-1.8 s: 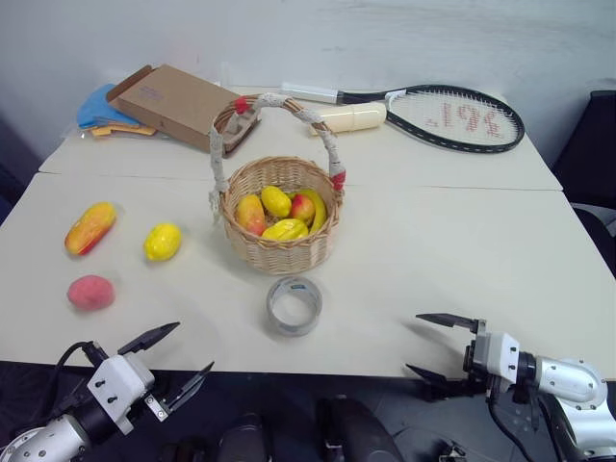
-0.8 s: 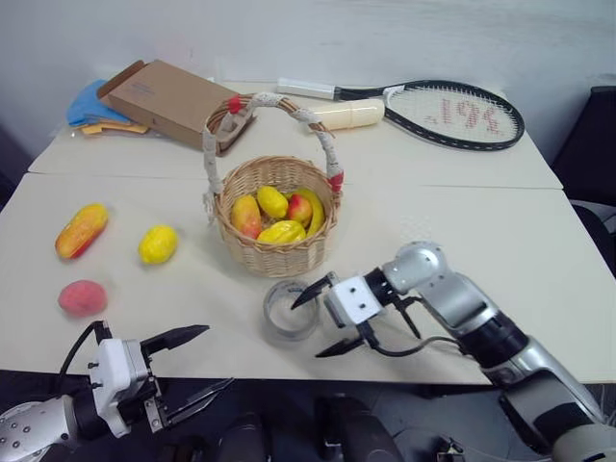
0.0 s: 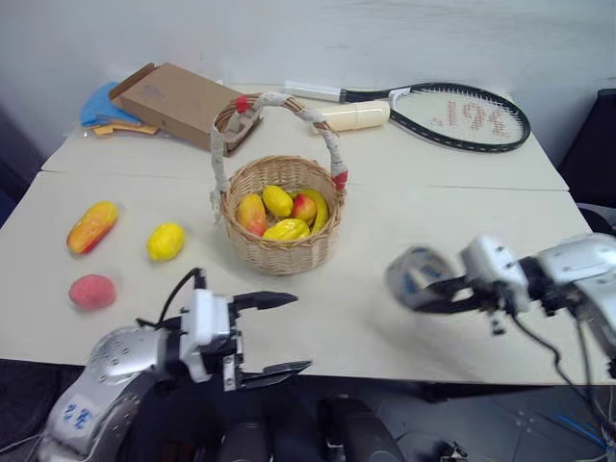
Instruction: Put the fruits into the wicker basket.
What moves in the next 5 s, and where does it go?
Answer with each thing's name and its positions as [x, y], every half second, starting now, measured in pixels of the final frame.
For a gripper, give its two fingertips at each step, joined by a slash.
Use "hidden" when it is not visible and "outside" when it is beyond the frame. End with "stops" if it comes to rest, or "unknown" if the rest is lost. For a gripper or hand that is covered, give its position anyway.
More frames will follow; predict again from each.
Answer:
roll of clear tape: [420, 278] [503, 248] [500, 249] [503, 254] [506, 259] [506, 257] [502, 255] [500, 255] stops
long red-yellow mango: [92, 227] [81, 235] [76, 237] [80, 232] [84, 226] [71, 231] [73, 229] [75, 187] [216, 182] [284, 203] [286, 212]
pink peach: [92, 292] [83, 300] [78, 302] [81, 297] [84, 293] [71, 300] [74, 295] [74, 295] hidden [71, 303] [76, 300]
yellow lemon: [166, 242] [155, 246] [151, 247] [155, 244] [159, 240] [149, 244] [150, 241] [151, 241] [151, 244] hidden [149, 244]
wicker basket with handle: [280, 196] [269, 197] [266, 197] [270, 196] [275, 196] [269, 196] stops
left gripper: [298, 298]/[313, 362] [320, 288]/[334, 349] [233, 282]/[259, 332] [128, 259]/[144, 290] [23, 237]/[29, 248] [50, 233]/[64, 233] [76, 239]/[90, 243] [64, 199]/[84, 216] [198, 192]/[216, 216] [233, 204]/[255, 236] [156, 232]/[183, 262]
right gripper: [424, 288]/[414, 309] [498, 249]/[484, 266] [495, 216]/[482, 261] [428, 235]/[417, 288] [362, 254]/[353, 316] [354, 247]/[339, 307] [369, 247]/[347, 304] [385, 256]/[362, 310] [415, 244]/[385, 288] [417, 229]/[382, 272] [390, 228]/[364, 277]

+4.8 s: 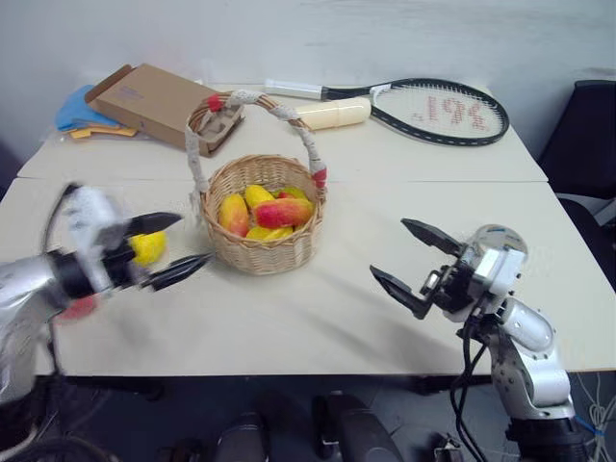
roll of clear tape: [495, 251] [500, 258] [505, 265] [502, 260] [509, 262] [503, 257] [495, 254] [503, 260] [504, 261] [502, 258] [501, 256]
long red-yellow mango: [283, 213] [291, 211] [300, 208] [292, 208] [297, 207] [293, 207] [287, 207] [296, 207] stops
pink peach: [74, 302] [80, 296] [85, 289] [77, 297] [151, 244] [236, 217] [275, 228] [284, 228] stops
yellow lemon: [146, 245] [154, 242] [162, 238] [154, 242] [161, 241] [156, 245] [149, 248] [158, 242] [157, 241] [169, 233] [215, 217]
wicker basket with handle: [262, 195] [271, 196] [280, 197] [273, 198] [278, 197] [270, 198] [263, 199] [274, 198] [274, 198] stops
left gripper: [183, 217]/[214, 254] [116, 256]/[137, 274] [48, 294]/[60, 294] [69, 284]/[94, 288] [159, 220]/[180, 239] [222, 180]/[245, 213] [154, 228]/[175, 249] [56, 272]/[78, 273] [108, 231]/[143, 241] [170, 219]/[197, 237] [207, 194]/[235, 226]
right gripper: [400, 219]/[370, 266] [374, 240]/[355, 294] [347, 261]/[340, 323] [345, 263]/[336, 324] [378, 240]/[357, 290] [408, 228]/[375, 270] [385, 234]/[359, 287] [338, 239]/[327, 310] [337, 241]/[325, 310] [344, 242]/[328, 306] [348, 212]/[327, 265]

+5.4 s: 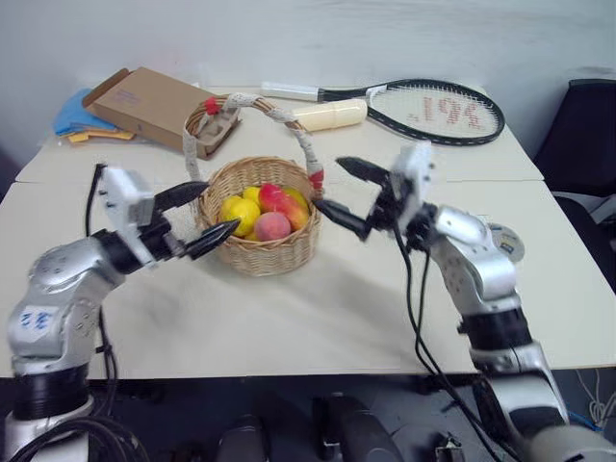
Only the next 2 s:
roll of clear tape: [491, 250] [499, 251] stops
long red-yellow mango: [283, 206] [288, 206] [321, 241] [430, 201] [444, 200]
pink peach: [272, 227] [275, 228] [299, 261] [396, 204] [410, 195]
yellow lemon: [243, 217] [246, 217] [278, 236] [398, 177] [419, 178]
wicker basket with handle: [258, 198] [262, 196] [296, 227] [422, 176] [435, 177]
left gripper: [210, 184]/[241, 220] [167, 246]/[194, 291] [201, 208]/[228, 256] [243, 197]/[257, 241] [243, 199]/[256, 244]
right gripper: [335, 160]/[313, 201] [289, 174]/[281, 197] [330, 211]/[328, 220] [449, 175]/[439, 181] [466, 179]/[441, 187]

